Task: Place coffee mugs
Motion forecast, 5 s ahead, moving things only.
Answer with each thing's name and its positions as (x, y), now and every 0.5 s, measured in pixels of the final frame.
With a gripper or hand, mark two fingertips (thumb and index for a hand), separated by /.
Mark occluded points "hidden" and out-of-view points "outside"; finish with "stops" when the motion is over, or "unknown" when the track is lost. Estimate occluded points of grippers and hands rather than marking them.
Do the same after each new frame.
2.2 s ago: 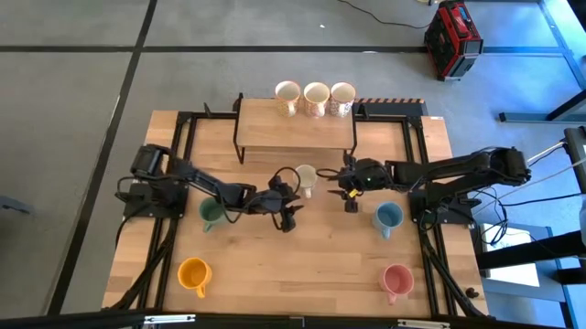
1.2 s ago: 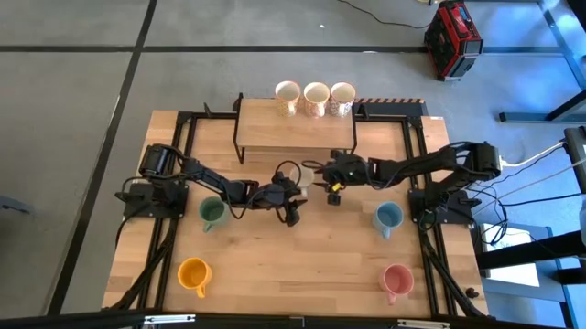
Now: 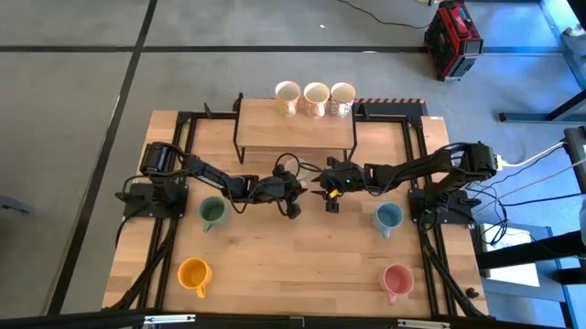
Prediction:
white mug with blue pattern: (297, 175) (298, 182) (272, 157) (256, 115) (257, 101) stops
robot's left gripper: (306, 189)/(307, 190) (305, 199)/(305, 200) (279, 174)/(279, 175) (263, 129)/(263, 130) (263, 114)/(264, 115) (266, 113)/(266, 114) (266, 113)/(266, 114) (264, 111)/(265, 113) (263, 113)/(263, 116) (259, 109)/(260, 112) (257, 90)/(262, 97)
robot's right gripper: (310, 192)/(311, 183) (312, 188)/(313, 178) (323, 162)/(325, 152) (328, 158)/(331, 148) stops

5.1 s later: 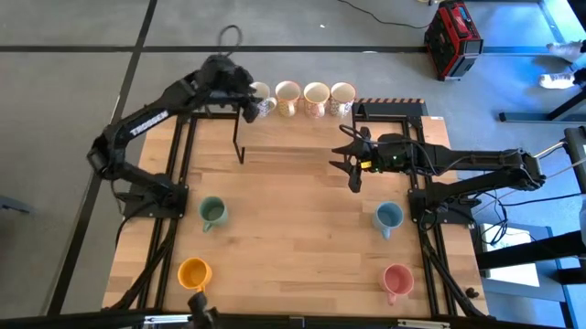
human hand: outside outside outside outside outside (185, 309)/(178, 294) (190, 307)/(190, 292) (192, 309)/(195, 295) outside outside outside
robot's left gripper: (257, 93)/(263, 101) (263, 96)/(269, 103) (262, 101)/(266, 108) (264, 105)/(265, 106) (262, 109)/(262, 109) (255, 109)/(254, 109) (257, 109)/(256, 111) (258, 108)/(257, 112) (260, 102)/(259, 106) (266, 93)/(266, 98) (265, 131)/(265, 136)
robot's right gripper: (329, 162)/(332, 152) (331, 165)/(333, 155) (331, 166)/(333, 156) (331, 166)/(333, 156) (331, 165)/(333, 155) (331, 164)/(333, 155) (331, 164)/(334, 155) (331, 165)/(333, 156) (331, 166)/(333, 157) (329, 165)/(332, 155) (329, 174)/(331, 159)

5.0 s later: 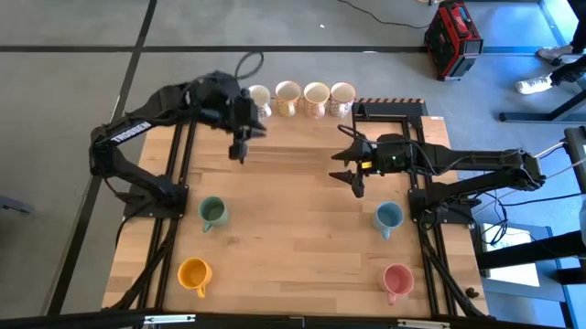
green mug: (213, 212) (213, 212) (213, 212) (213, 212) (213, 212) (214, 213) (221, 213) (231, 214) (241, 215) (249, 216) (253, 218)
robot's left gripper: (265, 131)/(265, 136) (265, 175)/(265, 179) (274, 188)/(276, 195) (233, 211)/(232, 220) (205, 209)/(205, 218) (215, 218)/(213, 226) (221, 223)/(220, 226) (230, 226)/(230, 227) (240, 226)/(240, 227) (249, 224)/(249, 225) (252, 226)/(252, 228)
robot's right gripper: (329, 174)/(331, 159) (333, 191)/(331, 178) (333, 215)/(329, 199) (292, 222)/(293, 206) (248, 232)/(252, 216) (247, 231)/(251, 215) (250, 232)/(254, 216) (258, 243)/(261, 227) (263, 244)/(265, 227) (277, 240)/(280, 224) (277, 243)/(280, 227)

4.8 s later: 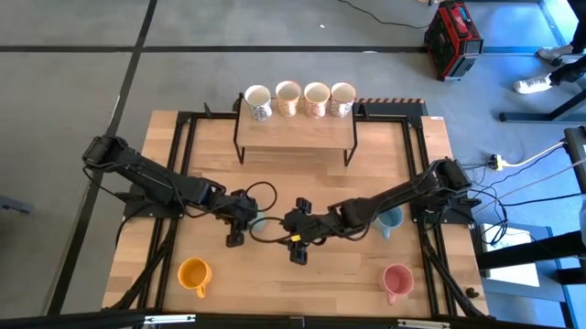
robot's left gripper: (252, 226)/(252, 228) (252, 225)/(251, 229) (254, 225)/(253, 232) (240, 204)/(240, 212) (229, 194)/(231, 200) (237, 205)/(239, 211) (237, 212)/(237, 218) (234, 218)/(234, 224) stops
robot's right gripper: (277, 243)/(280, 226) (277, 243)/(280, 227) (277, 243)/(280, 227) (270, 239)/(274, 224) (266, 232)/(272, 219) (263, 219)/(271, 207) (268, 211)/(275, 199) (257, 246)/(261, 231) (250, 241)/(256, 228) (246, 237)/(251, 223) (240, 237)/(244, 223)

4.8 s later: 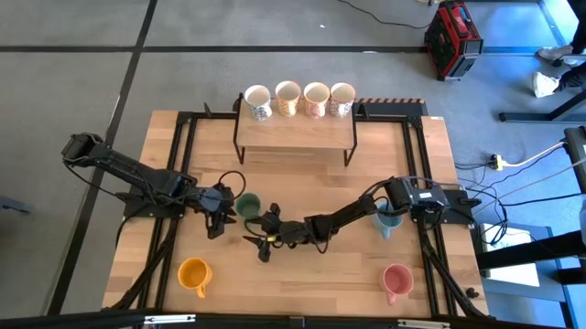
green mug: (248, 208) (248, 207) (247, 206) (247, 206) (253, 203) (264, 198) (276, 193) (319, 149) (335, 128) stops
robot's left gripper: (236, 216)/(236, 222) (239, 220)/(239, 226) (233, 223)/(233, 229) (241, 226)/(240, 232) (243, 228)/(242, 233) (237, 232)/(236, 238) (233, 211)/(231, 218) (239, 183)/(241, 189) (241, 166)/(243, 172) (244, 157)/(246, 163) (244, 157)/(246, 164)
robot's right gripper: (243, 235)/(248, 221) (237, 235)/(241, 220) (238, 235)/(243, 221) (238, 235)/(243, 221) (239, 235)/(241, 227) (240, 233)/(240, 232) (264, 214)/(264, 214) (311, 168)/(311, 167) (323, 145)/(323, 144) (328, 144)/(328, 143) (329, 148)/(329, 146)

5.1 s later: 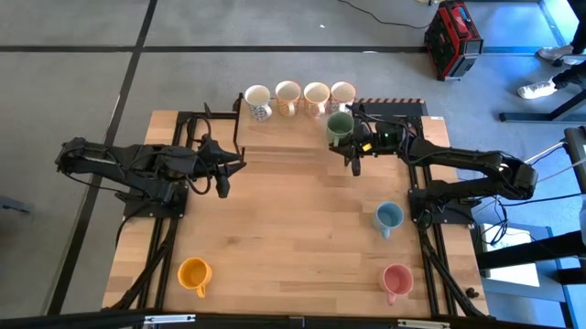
yellow mug: (195, 275) (195, 275) (195, 275) (195, 275) (195, 275) (195, 275) (195, 275) (195, 275) (195, 275) (199, 272) (211, 261)
robot's left gripper: (244, 157)/(246, 164) (244, 158)/(246, 164) (244, 157)/(247, 163) (244, 157)/(247, 163) (244, 156)/(248, 165) (248, 195)/(249, 205) (220, 238)/(218, 248) (189, 255)/(186, 267) (194, 253)/(193, 265) (199, 256)/(199, 259) (214, 246)/(214, 247)
robot's right gripper: (329, 148)/(329, 146) (331, 148)/(332, 145) (336, 147)/(338, 141) (342, 150)/(344, 144) (346, 157)/(348, 151) (335, 198)/(334, 191) (300, 228)/(300, 220) (270, 264)/(270, 256) (267, 262)/(269, 255) (266, 261)/(270, 250) (276, 256)/(281, 242)

